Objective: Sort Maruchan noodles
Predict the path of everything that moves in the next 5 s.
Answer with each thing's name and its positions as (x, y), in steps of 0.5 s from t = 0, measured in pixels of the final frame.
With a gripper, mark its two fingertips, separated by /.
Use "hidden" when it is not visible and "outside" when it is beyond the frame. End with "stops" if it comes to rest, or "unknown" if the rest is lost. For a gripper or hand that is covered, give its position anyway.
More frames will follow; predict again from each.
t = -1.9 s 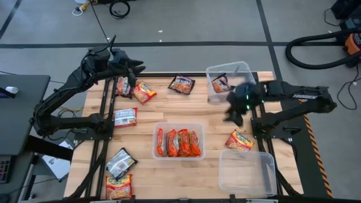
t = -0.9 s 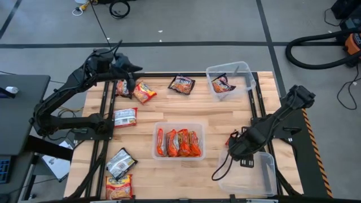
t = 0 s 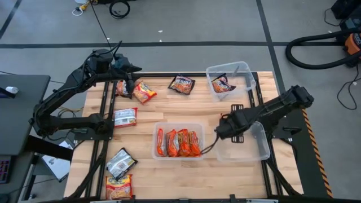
black noodle packet: (223, 84) (223, 84) (223, 84) (223, 84) (226, 83) (232, 82) (238, 81) stops
robot's left gripper: (142, 69)/(144, 74) (147, 67)/(148, 72) (149, 66)/(150, 71) (147, 66)/(149, 71) (146, 67)/(148, 72) (146, 67)/(148, 72) (146, 67)/(148, 72) (142, 69)/(144, 74) (138, 74)/(140, 78) (142, 77)/(142, 83) (143, 79)/(144, 84)
robot's right gripper: (236, 128)/(235, 118) (228, 108)/(234, 101) (222, 79)/(230, 78) (225, 85)/(232, 82) (223, 89)/(228, 87) (233, 84)/(233, 84) (243, 77)/(243, 77) (242, 78)/(244, 77) (220, 66)/(224, 64) (182, 71)/(186, 69) (183, 80)/(186, 78)

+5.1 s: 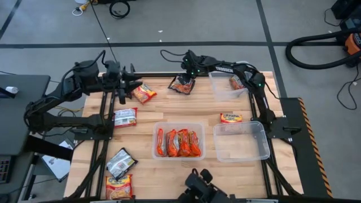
black noodle packet: (182, 85) (182, 86) (204, 79) (226, 72) (236, 73) (230, 83) (229, 84) (230, 84) (231, 84) (231, 84) hidden
robot's left gripper: (142, 77)/(143, 83) (148, 73)/(150, 79) (149, 74)/(150, 79) (149, 75)/(150, 80) (148, 76)/(150, 82) (146, 82)/(147, 88) (145, 87)/(146, 92) (130, 91)/(134, 96) (117, 91)/(124, 93) (129, 81)/(136, 84) (130, 83)/(136, 85)
robot's right gripper: (183, 80)/(186, 77) (184, 84)/(188, 81) (185, 80)/(185, 80) (215, 58)/(215, 57) (239, 64)/(239, 64) (232, 79)/(232, 79) (237, 83)/(237, 83) (239, 81)/(240, 81) (235, 79)/(241, 78) (221, 82)/(227, 79) (211, 87)/(216, 81)

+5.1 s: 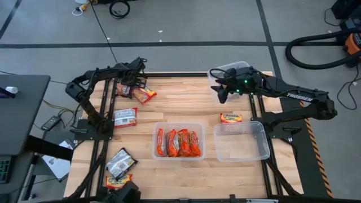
black noodle packet: (124, 87) (125, 85) (142, 77) (160, 70) (169, 65) (172, 63) (174, 67) (176, 93) (176, 99) (175, 99) (177, 94)
robot's left gripper: (129, 83)/(135, 85) (130, 82)/(134, 82) (134, 74)/(134, 74) (154, 64)/(154, 64) (169, 59)/(169, 59) (172, 56)/(172, 56) (174, 59)/(174, 59) (174, 59)/(174, 59) (164, 58)/(164, 58) (157, 56)/(158, 57) (156, 59)/(158, 60)
robot's right gripper: (211, 87)/(215, 81) (211, 88)/(215, 81) (211, 85)/(214, 77) (197, 85)/(200, 76) (176, 86)/(183, 75) (171, 77)/(181, 68) (173, 63)/(182, 58) (170, 70)/(176, 67) (181, 91)/(188, 91) (181, 99)/(188, 101) (177, 97)/(182, 99)

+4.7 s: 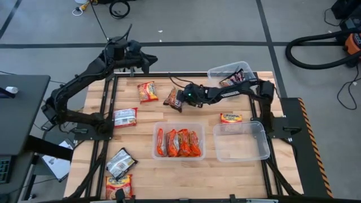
black noodle packet: (175, 99) (179, 90) (182, 81) (207, 74) (227, 81) (225, 86) stops
robot's left gripper: (156, 57)/(158, 59) (156, 58)/(158, 60) (153, 53)/(155, 54) (154, 51)/(156, 53) (154, 49)/(156, 51) (148, 54)/(149, 57) (148, 76)/(149, 79) (135, 122)/(137, 125) (115, 157)/(121, 164) (121, 168)/(127, 175) (121, 165)/(127, 173)
robot's right gripper: (179, 98)/(186, 101) (178, 98)/(180, 99) (186, 85)/(186, 85) (218, 65)/(218, 65) (232, 80)/(232, 80) (232, 83)/(233, 83) (230, 83)/(233, 83) (225, 69)/(228, 68) (221, 82)/(222, 78) (221, 85)/(223, 79) (223, 85)/(226, 77)

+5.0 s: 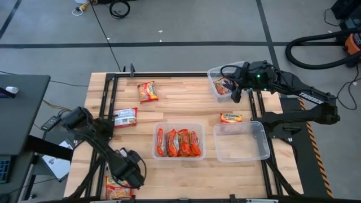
black noodle packet: (121, 164) (121, 163) (127, 154) (140, 136) (154, 118) (164, 115) (173, 116) (186, 106) (209, 81) (222, 79) (222, 84)
robot's left gripper: (121, 165)/(127, 173) (124, 166)/(127, 170) (130, 161)/(130, 162) (142, 125)/(142, 126) (151, 116)/(151, 117) (169, 121)/(169, 122) (174, 116)/(174, 117) (162, 104)/(163, 112) (143, 100)/(145, 109) (143, 96)/(148, 101) (147, 96)/(152, 102)
robot's right gripper: (223, 85)/(226, 77) (223, 86)/(227, 78) (222, 87)/(224, 79) (213, 101)/(212, 92) (190, 115)/(186, 106) (184, 128)/(170, 115) (184, 127)/(173, 117) (177, 113)/(172, 109) (197, 82)/(198, 80) (224, 80)/(227, 79) (217, 92)/(220, 91)

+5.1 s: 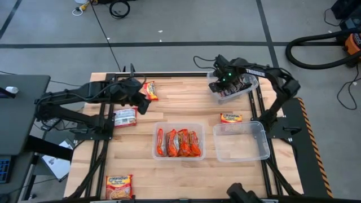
black noodle packet: (227, 87) (228, 85) (228, 84) (222, 84) stops
black noodle packet: (221, 85) (221, 85) (220, 85) (214, 85) stops
robot's left gripper: (146, 96)/(152, 101) (143, 93)/(148, 98) (140, 88)/(145, 94) (134, 84)/(139, 90) (144, 74)/(147, 82) (149, 90)/(149, 98) (146, 99)/(147, 107) stops
robot's right gripper: (216, 92)/(220, 91) (217, 87)/(224, 85) (214, 82)/(220, 82) (210, 70)/(216, 71) (217, 100)/(222, 96) (235, 112)/(242, 110) (227, 115)/(233, 115) (225, 118)/(228, 113) (225, 119)/(227, 113) (229, 120)/(229, 114) (229, 117)/(230, 112)

